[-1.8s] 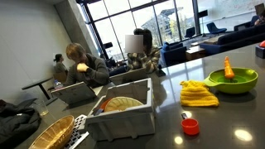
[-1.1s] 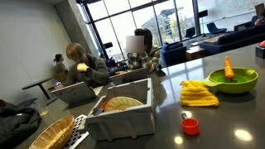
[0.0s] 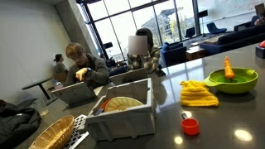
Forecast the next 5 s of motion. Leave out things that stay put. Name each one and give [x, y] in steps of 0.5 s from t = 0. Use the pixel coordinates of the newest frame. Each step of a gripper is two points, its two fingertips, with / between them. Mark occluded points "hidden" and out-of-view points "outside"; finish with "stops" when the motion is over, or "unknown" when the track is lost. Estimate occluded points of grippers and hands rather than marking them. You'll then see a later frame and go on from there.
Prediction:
gripper: outside outside outside outside/[263, 73] stops

